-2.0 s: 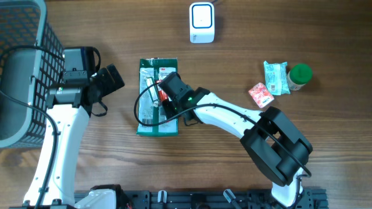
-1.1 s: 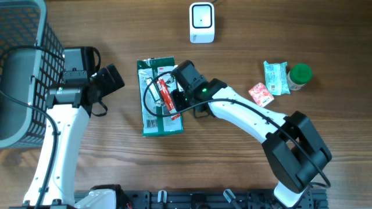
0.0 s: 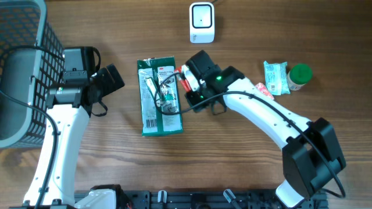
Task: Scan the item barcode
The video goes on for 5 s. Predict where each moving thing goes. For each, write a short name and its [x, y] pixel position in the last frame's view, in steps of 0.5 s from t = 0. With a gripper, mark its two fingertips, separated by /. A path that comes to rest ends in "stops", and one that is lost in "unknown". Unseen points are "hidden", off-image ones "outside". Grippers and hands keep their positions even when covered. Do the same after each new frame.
red Nescafe stick sachet: [187, 85] [184, 110] [186, 109] [187, 110] [187, 110] [185, 109] [184, 107] [184, 112] [185, 119] stops
robot's right gripper: [194, 102]/[194, 101] [195, 120]/[195, 119] [192, 122]/[198, 111] [198, 117]/[204, 109] [197, 117]/[203, 109] [198, 118]/[202, 113] [201, 116]/[201, 115] [189, 120]/[189, 120] [197, 126]/[198, 122] [194, 126]/[200, 114] [196, 129]/[201, 121]

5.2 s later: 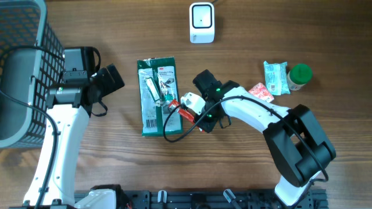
red Nescafe stick sachet: [187, 115] [181, 111] [175, 108] [176, 93] hidden hidden hidden [227, 22] [248, 33] [260, 46] [260, 64]
robot's right gripper: [199, 126]/[199, 126] [193, 125]/[193, 125] [189, 124]/[189, 124] [199, 62]/[200, 62] [213, 21]/[213, 21] [223, 3]/[223, 2] [227, 25]/[227, 24] [228, 27]/[228, 26] [239, 24]/[240, 24] [275, 79]/[276, 79] [255, 76]/[273, 74]

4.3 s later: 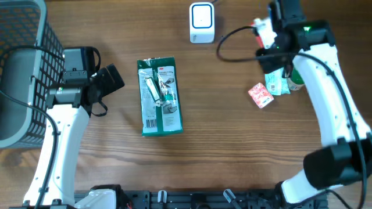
red Nescafe stick sachet: [260, 39] [260, 57] [259, 74] [259, 85] [259, 85] [259, 85] [259, 85] [259, 85] hidden [259, 85] [259, 85]
slim white and green pack: [153, 92] [153, 92] [153, 92] [153, 92] [153, 92] hidden hidden hidden [185, 93] stops
robot's right gripper: [269, 62]/[269, 62] [268, 84]/[284, 82] [194, 66]/[214, 59] [148, 93]/[165, 84] [152, 94]/[157, 91] [169, 87]/[175, 83] [188, 96]/[194, 90] [177, 99]/[187, 89] [203, 84]/[208, 83] [184, 93]/[191, 92] [186, 94]/[193, 93]

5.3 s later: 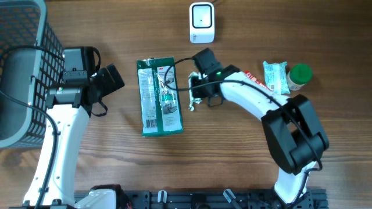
slim white and green pack: [194, 91] [202, 89] [201, 88] [200, 87] [204, 86] [206, 86] [206, 86] [206, 86] [207, 86] [209, 86] [211, 86]
robot's right gripper: [196, 90]/[203, 90] [205, 88]/[214, 87] [198, 81]/[208, 80] [203, 84]/[212, 83] [212, 86]/[220, 86] [216, 83]/[229, 84] [193, 86]/[208, 86] [197, 87]/[212, 86] [197, 88]/[212, 88] [201, 91]/[216, 90] [205, 89]/[218, 87]

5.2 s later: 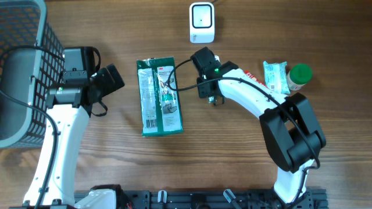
slim white and green pack: [212, 87] hidden [204, 50] [203, 42] [202, 33] [202, 28] [205, 24] [210, 18] [238, 26] [273, 70] [279, 107]
robot's right gripper: [205, 90]/[217, 88] [210, 91]/[212, 90] [202, 56]/[204, 55] [192, 22]/[193, 22] [205, 27]/[205, 28] [198, 33]/[199, 34] [201, 29]/[201, 30] [201, 26]/[201, 27] [241, 25]/[242, 26] [274, 83]/[276, 84] [270, 97]/[290, 101]

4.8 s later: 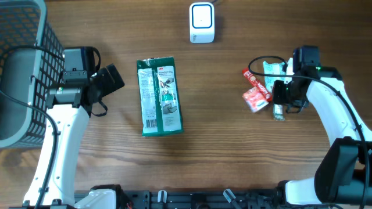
green 3M gloves packet: [160, 96] [160, 96] [160, 96] [164, 96] [182, 100] [191, 102] stops
slim white and green pack: [278, 103] [281, 113] [281, 113] [281, 113] [281, 113] hidden hidden hidden hidden [281, 113] [281, 113]
robot's right gripper: [273, 98]/[284, 101] [262, 69]/[284, 72] [173, 77]/[191, 72] [173, 100]/[190, 93] [195, 107]/[211, 103] [192, 94]/[212, 88] [189, 92]/[212, 85] [187, 97]/[209, 91] [190, 103]/[209, 99] stops

